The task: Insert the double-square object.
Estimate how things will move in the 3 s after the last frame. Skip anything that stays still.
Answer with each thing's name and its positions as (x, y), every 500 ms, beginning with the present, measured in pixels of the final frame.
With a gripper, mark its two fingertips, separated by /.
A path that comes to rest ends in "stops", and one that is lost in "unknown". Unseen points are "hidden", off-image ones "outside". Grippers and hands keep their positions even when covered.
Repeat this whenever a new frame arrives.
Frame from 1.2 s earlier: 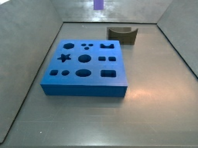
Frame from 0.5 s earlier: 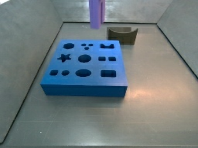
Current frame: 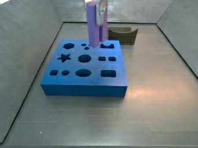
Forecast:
purple double-square peg: (97, 23) (101, 29) (104, 35) (106, 39) (107, 43) (108, 44) (106, 46)
gripper: (101, 24)/(89, 20) (101, 35)/(93, 30) (103, 36)/(99, 30) (101, 42)/(102, 36) (102, 45)/(103, 38) (107, 45)/(107, 38) (99, 51)/(100, 45)

